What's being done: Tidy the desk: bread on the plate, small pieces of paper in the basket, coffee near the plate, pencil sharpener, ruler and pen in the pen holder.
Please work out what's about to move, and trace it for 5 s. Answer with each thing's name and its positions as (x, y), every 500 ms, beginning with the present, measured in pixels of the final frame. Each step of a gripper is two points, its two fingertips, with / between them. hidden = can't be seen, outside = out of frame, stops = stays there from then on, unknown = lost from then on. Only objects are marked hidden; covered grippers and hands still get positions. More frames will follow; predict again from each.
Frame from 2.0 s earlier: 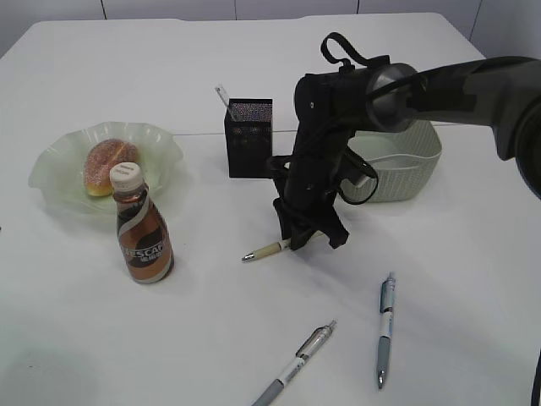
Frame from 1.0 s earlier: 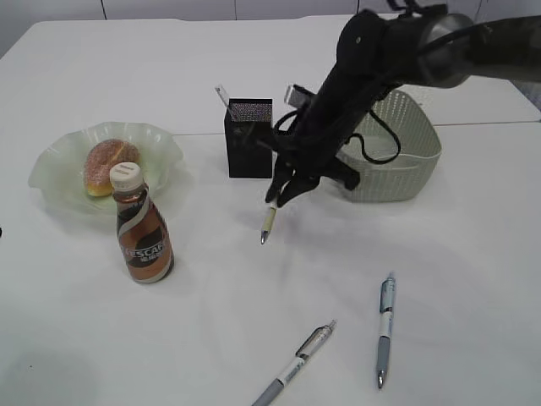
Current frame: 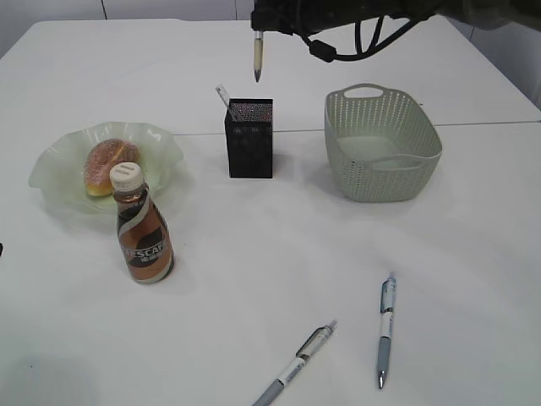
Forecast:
beige pen: (259, 33) (252, 45) (246, 57) (242, 133) stops
robot's right gripper: (261, 22)/(264, 23) (247, 45)/(250, 44) (248, 63)/(252, 62) (244, 64)/(256, 60) (257, 55)/(270, 56) (270, 92)/(286, 95) (330, 128)/(348, 128) (415, 296)/(436, 292) (384, 274)/(408, 277) (371, 262)/(409, 275) (376, 290)/(414, 301)

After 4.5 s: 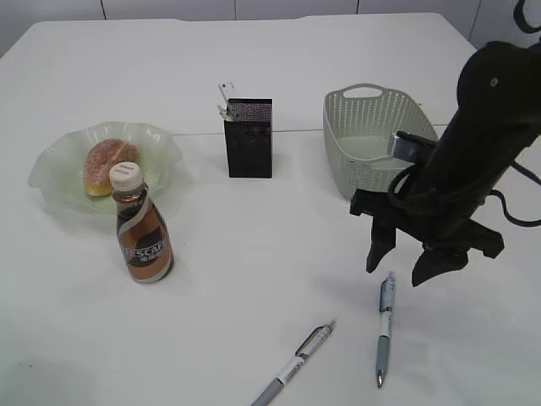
blue and white pen: (385, 330) (385, 330) (385, 330) (385, 330) (386, 330) (387, 329) (391, 330) (381, 323) (348, 260) (306, 158) (277, 82)
robot's right gripper: (371, 264)/(409, 277) (376, 291)/(414, 303) (371, 296)/(408, 307) (369, 296)/(405, 306) (377, 299)/(404, 306) (384, 301)/(403, 306) (390, 304)/(400, 306) (381, 304)/(387, 305) (350, 239)/(354, 240) (302, 132)/(306, 133) (287, 36)/(291, 37)

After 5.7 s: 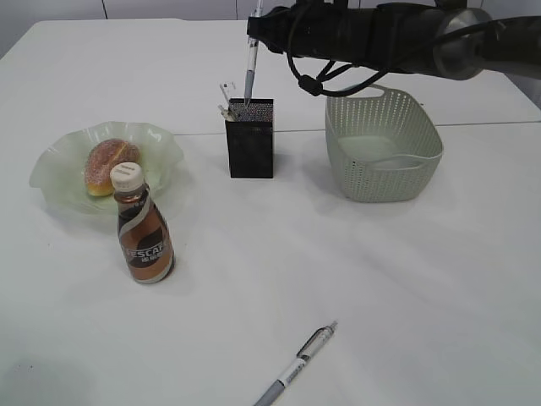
blue and white pen: (253, 52) (256, 81) (248, 120) (246, 126) stops
robot's right gripper: (258, 28)/(261, 28) (258, 54)/(262, 54) (246, 54)/(267, 56) (265, 100)/(289, 101) (262, 167)/(293, 159) (295, 342)/(332, 329) (281, 308)/(315, 330) (302, 332)/(334, 357) (308, 338)/(339, 363) (304, 338)/(334, 363) (316, 349)/(325, 356)

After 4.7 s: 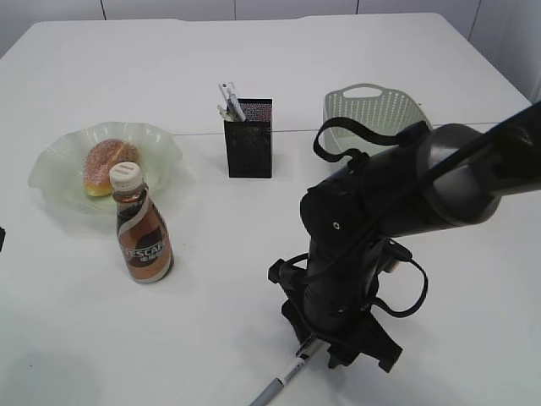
grey and white pen: (290, 370) (301, 376) (281, 320) (300, 253) (307, 191) (283, 140) (279, 81) (273, 48) (270, 69) (266, 88) (251, 126)
robot's left gripper: outside outside outside outside outside outside/(2, 259) outside/(1, 260) outside/(0, 262) outside outside outside
robot's right gripper: (306, 340)/(334, 363) (316, 350)/(325, 355) (299, 290)/(307, 295) (332, 158)/(339, 164) (316, 165)/(324, 170) (296, 90)/(302, 94) (287, 36)/(294, 39) (281, 14)/(286, 16) (274, 41)/(279, 42) (266, 46)/(275, 46) (263, 49)/(280, 54)

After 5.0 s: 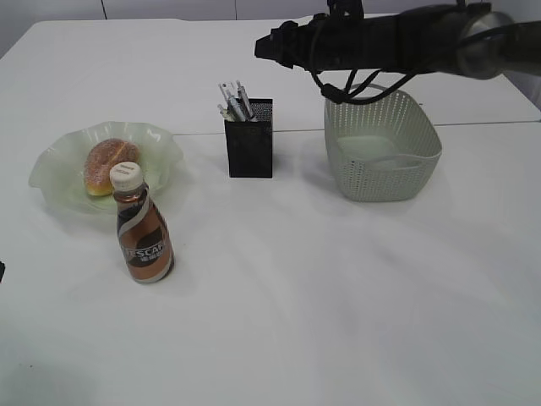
robot's right gripper: (263, 49)/(280, 54) (318, 107)/(341, 109) (417, 143)/(447, 139) (490, 152)/(525, 146) outside outside stops

